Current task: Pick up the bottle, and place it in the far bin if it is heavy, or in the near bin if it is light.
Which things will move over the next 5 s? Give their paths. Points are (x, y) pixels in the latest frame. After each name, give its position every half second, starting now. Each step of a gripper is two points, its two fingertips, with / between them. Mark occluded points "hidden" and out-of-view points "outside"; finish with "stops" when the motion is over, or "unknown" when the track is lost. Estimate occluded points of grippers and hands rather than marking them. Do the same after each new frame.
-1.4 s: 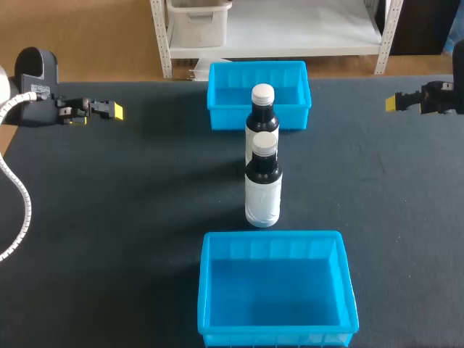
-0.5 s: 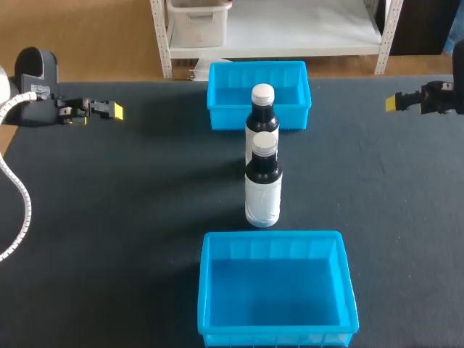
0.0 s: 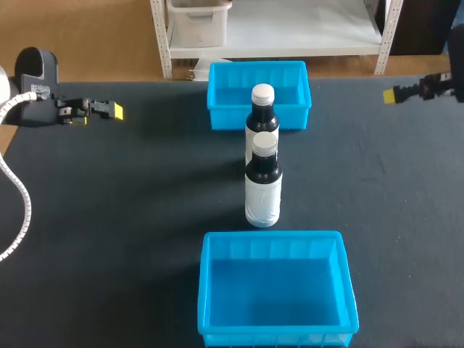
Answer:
dark bottle with white label and cap: (263, 181) (263, 181) (263, 181) (263, 181) (263, 181) (263, 181) (263, 181) (263, 181) (264, 181) (266, 180) (282, 170)
robot's right gripper: (388, 98)/(419, 92) (401, 97)/(421, 74) (391, 108)/(397, 79) (354, 135)/(353, 102) (312, 164)/(309, 131) (279, 182)/(274, 148) (266, 184)/(262, 151) (260, 181)/(256, 149) (257, 177)/(254, 152) (256, 170)/(254, 155) (266, 158)/(266, 143)

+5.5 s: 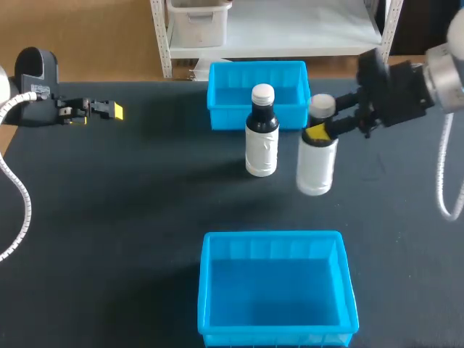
dark bottle with white label and cap: (318, 146) (350, 133) (357, 136) (347, 153) (331, 173) (311, 196) (283, 211) (261, 227) (250, 249) (249, 254) (250, 255)
robot's right gripper: (308, 133)/(310, 118) (345, 116)/(348, 102) (354, 115)/(354, 99) (346, 138)/(340, 119) (336, 161)/(320, 139) (316, 185)/(296, 165) (286, 206)/(266, 187) (260, 221)/(240, 203) (248, 248)/(229, 229) (248, 250)/(230, 232) (249, 253)/(231, 235)

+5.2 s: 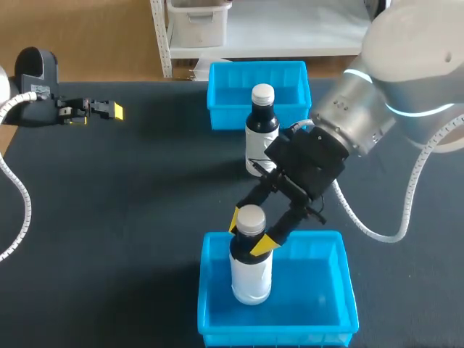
dark bottle with white label and cap: (262, 132) (262, 132) (262, 132) (262, 132) (262, 132) (262, 132) (262, 132) (262, 132) (264, 130) (270, 125) (312, 111)
robot's right gripper: (250, 252)/(232, 234) (274, 251)/(239, 216) (319, 196)/(298, 163) (324, 138)/(323, 109) (301, 122)/(301, 95) (276, 122)/(275, 94) (264, 127)/(263, 100) (257, 125)/(256, 102) (255, 119)/(255, 107) (262, 111)/(262, 99) (307, 95)/(308, 82)

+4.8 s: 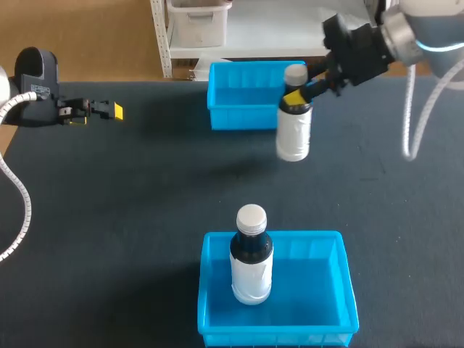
dark bottle with white label and cap: (294, 115) (339, 105) (369, 114) (355, 146) (340, 179) (327, 210) (316, 235) (314, 251) (314, 255) stops
robot's right gripper: (287, 100)/(287, 88) (333, 90)/(334, 77) (372, 98)/(363, 81) (369, 132)/(350, 114) (354, 172)/(328, 158) (344, 200)/(315, 191) (327, 224)/(299, 214) (325, 243)/(298, 232) (324, 247)/(298, 237) (341, 249)/(287, 227) (355, 195)/(315, 170)

